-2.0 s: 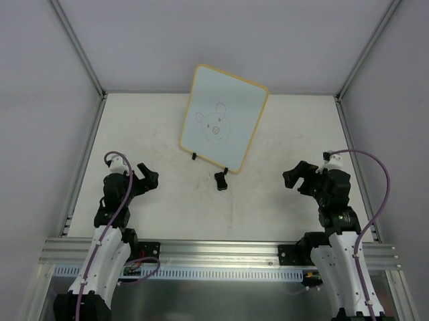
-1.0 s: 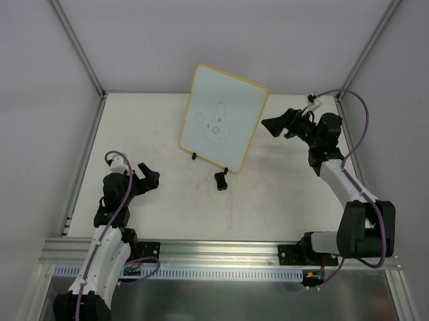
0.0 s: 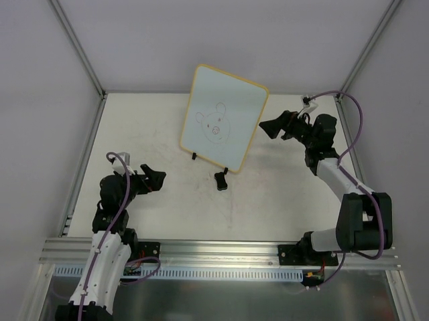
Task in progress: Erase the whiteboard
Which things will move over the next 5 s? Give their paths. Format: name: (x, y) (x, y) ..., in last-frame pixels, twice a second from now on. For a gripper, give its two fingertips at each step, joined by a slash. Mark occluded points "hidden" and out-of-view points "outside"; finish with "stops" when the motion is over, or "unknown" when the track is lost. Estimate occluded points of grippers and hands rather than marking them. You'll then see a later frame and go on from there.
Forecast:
robot's left gripper: (145, 175)/(164, 172) (147, 180)/(165, 176) (146, 179)/(164, 175) (146, 177)/(163, 173) (153, 181)/(170, 175) (171, 171)/(191, 169) (184, 168)/(206, 167) (194, 169)/(217, 169) (204, 174)/(227, 174) (210, 175)/(228, 173) (210, 181)/(227, 179)
robot's right gripper: (260, 123)/(274, 121) (257, 123)/(269, 120) (256, 118)/(268, 114) (254, 111)/(264, 109) (254, 107)/(258, 105) (253, 108)/(255, 107) stops

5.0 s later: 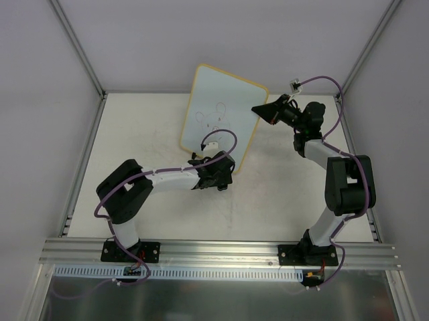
black bone-shaped eraser: (221, 181) (220, 181) (217, 179) (212, 168) (193, 132) (207, 113) (223, 101) (228, 96) (221, 100) (202, 109) (193, 115)
robot's left gripper: (210, 181)/(228, 178) (212, 181)/(225, 180) (216, 181)/(221, 180) (208, 165)/(214, 165) (190, 131)/(195, 130) (201, 101)/(205, 102) (220, 94)/(225, 96) (225, 94)/(230, 96) (220, 97)/(225, 98) (198, 107)/(202, 107) (188, 116)/(192, 115)

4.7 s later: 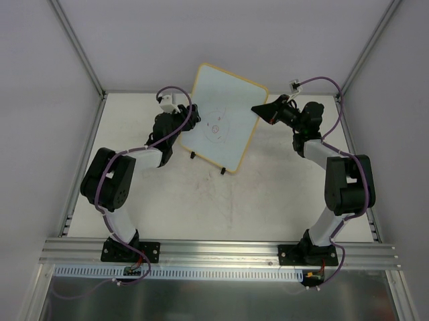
black bone-shaped eraser: (194, 114) (193, 115) (215, 114) (237, 120) (222, 114) (202, 114) (190, 130) (199, 127) (230, 121) (234, 123) (215, 131)
robot's left gripper: (191, 113)/(195, 112) (190, 116)/(194, 115) (212, 112)/(216, 113) (238, 118)/(243, 120) (225, 110)/(230, 111) (199, 114)/(203, 113) (187, 129)/(192, 127) (194, 126)/(199, 125) (228, 120)/(233, 121) (232, 121)/(237, 122) (210, 131)/(215, 131)

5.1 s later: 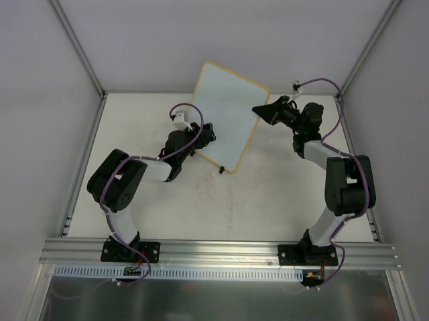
black bone-shaped eraser: (210, 132) (206, 132) (207, 129) (226, 124) (225, 131) (219, 136) (206, 139) (216, 139) (233, 140) (204, 122) (181, 146)
robot's left gripper: (206, 131)/(210, 131) (200, 132)/(203, 130) (203, 129)/(207, 128) (231, 124)/(236, 125) (238, 128)/(243, 130) (215, 135)/(219, 134) (201, 140)/(204, 138) (210, 140)/(214, 139) (233, 139)/(237, 139) (225, 127)/(229, 128) (168, 151)/(173, 150)

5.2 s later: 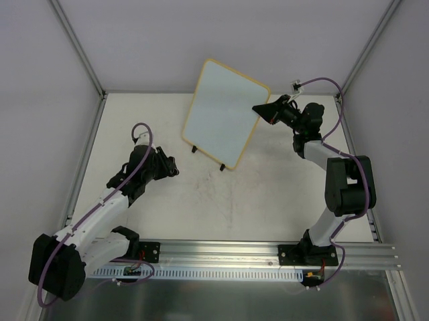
black bone-shaped eraser: (172, 167) (174, 184) stops
robot's left gripper: (169, 166)/(174, 164) (172, 183)/(177, 182) (169, 186)/(183, 182) (162, 180)/(182, 174) (162, 181)/(182, 175) (160, 178)/(180, 172) (157, 171)/(177, 167) (144, 169)/(167, 166) (129, 169)/(152, 165) (128, 161)/(151, 157) (128, 161)/(151, 158)
robot's right gripper: (253, 107)/(254, 107) (253, 107)/(254, 107) (253, 107)/(254, 107) (252, 110)/(253, 110) (245, 117)/(253, 112) (255, 116)/(263, 114) (262, 121)/(271, 117) (267, 132)/(277, 130) (268, 136)/(279, 133) (266, 138)/(277, 137) (279, 143)/(298, 146)

